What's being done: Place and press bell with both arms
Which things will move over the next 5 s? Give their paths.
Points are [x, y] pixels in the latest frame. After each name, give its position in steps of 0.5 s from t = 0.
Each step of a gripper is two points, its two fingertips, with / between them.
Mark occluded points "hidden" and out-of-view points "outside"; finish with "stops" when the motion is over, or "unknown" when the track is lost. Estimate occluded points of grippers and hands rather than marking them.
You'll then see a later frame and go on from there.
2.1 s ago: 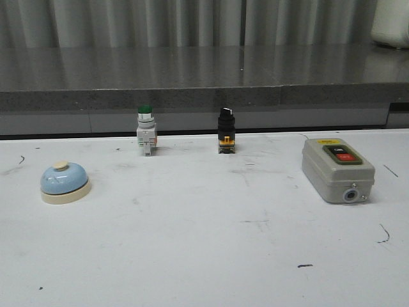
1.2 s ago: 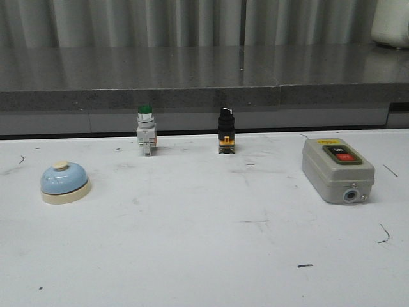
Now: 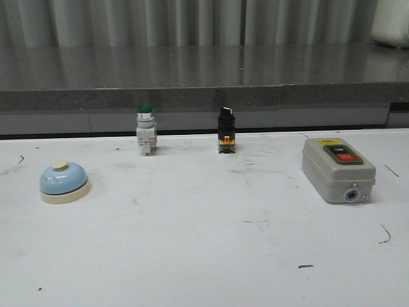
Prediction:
blue bell with cream base: [65, 183] [65, 183] [65, 183] [65, 183] [65, 183] [65, 183] [65, 183] [65, 183] [85, 173] [126, 172] [173, 183]
robot's left gripper: outside outside outside outside outside/[11, 66] [22, 128]/[67, 131] [51, 158]/[90, 166] [49, 183]/[87, 191] [58, 177]/[86, 184] [140, 154]/[168, 164] [165, 181]/[191, 192]

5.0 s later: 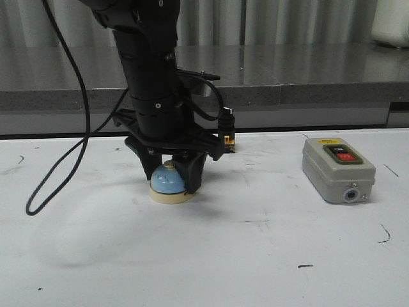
robot's left gripper: [165, 180]/[191, 191] [165, 175]/[203, 188] [116, 95]/[124, 96] outside outside stops
robot's right gripper: outside outside outside outside outside outside outside [366, 91]/[366, 91] [200, 129]/[200, 129] [166, 145]/[166, 145] [166, 159]/[166, 159]

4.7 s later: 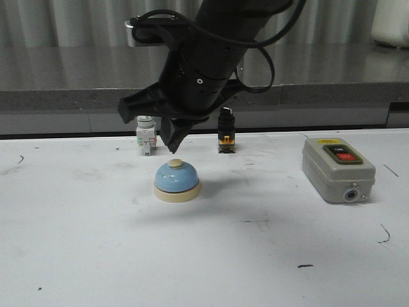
robot's right gripper: [165, 142]/[165, 142] [166, 155]/[166, 155] [172, 91]/[172, 91] [340, 74]/[340, 74] outside outside outside outside outside stops

